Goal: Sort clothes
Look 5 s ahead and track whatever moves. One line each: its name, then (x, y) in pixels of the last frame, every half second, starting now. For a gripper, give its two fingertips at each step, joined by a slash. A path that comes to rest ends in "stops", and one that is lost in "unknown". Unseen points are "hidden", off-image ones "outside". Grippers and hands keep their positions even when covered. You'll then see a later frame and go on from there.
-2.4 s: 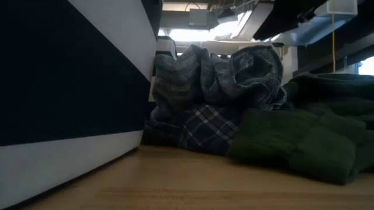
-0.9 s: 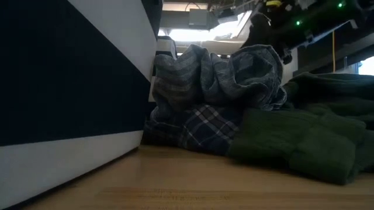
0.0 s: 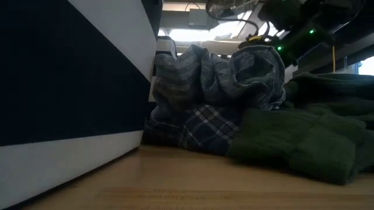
gray striped shirt: (217, 80) (216, 79) (216, 79) (218, 68) (218, 60) (215, 65) (212, 69) stops
right gripper: (225, 93)/(245, 97) (233, 103)/(237, 104) (234, 93)/(238, 94) outside outside outside outside outside outside outside outside

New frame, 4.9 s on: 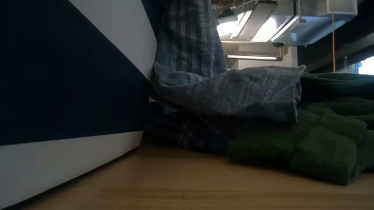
gray striped shirt: (212, 69) (212, 69) (212, 69) (212, 69) (211, 69) (210, 69) (207, 63) (198, 38) (170, 27) (163, 42) (161, 52)
right gripper: outside (252, 21)/(256, 22) (255, 54)/(262, 59) (233, 65)/(241, 69) (212, 77)/(223, 77) (208, 77)/(217, 77) (206, 44)/(210, 45) outside outside outside outside

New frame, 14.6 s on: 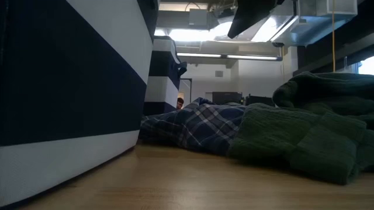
right gripper: (227, 36)/(231, 38) (227, 36)/(231, 38) (227, 36)/(231, 38) (227, 37)/(230, 39) (225, 39)/(229, 41) (225, 44)/(228, 47) (227, 44)/(231, 46) (269, 33)/(273, 35) (304, 38)/(309, 39) (313, 71)/(322, 72) (323, 98)/(332, 99)

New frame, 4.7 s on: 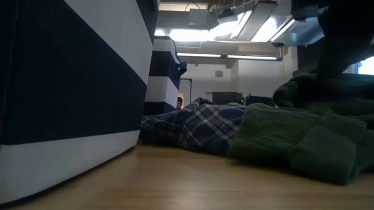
green shirt: (313, 128) (314, 132) (315, 135) (318, 120) (318, 82) (295, 57) (254, 42) (193, 24) (175, 10) stops
right gripper: (317, 85)/(327, 85) (327, 107)/(335, 107) (337, 129)/(343, 130) (336, 90)/(341, 91) outside outside outside outside outside outside outside

